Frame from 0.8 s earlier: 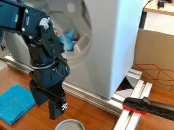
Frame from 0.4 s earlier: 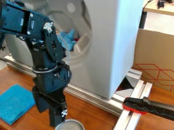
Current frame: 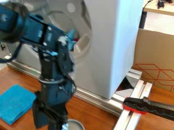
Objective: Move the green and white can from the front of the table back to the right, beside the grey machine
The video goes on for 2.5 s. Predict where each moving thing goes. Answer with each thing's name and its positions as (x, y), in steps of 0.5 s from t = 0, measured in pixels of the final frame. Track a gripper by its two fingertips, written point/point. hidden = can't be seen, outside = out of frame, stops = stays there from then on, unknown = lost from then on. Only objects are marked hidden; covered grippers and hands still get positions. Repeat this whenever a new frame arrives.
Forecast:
green and white can: (70, 128) (71, 128) (72, 128) (77, 124) (85, 117) (92, 111)
black robot gripper: (38, 128)/(51, 129) outside outside outside outside (60, 110)/(72, 123)

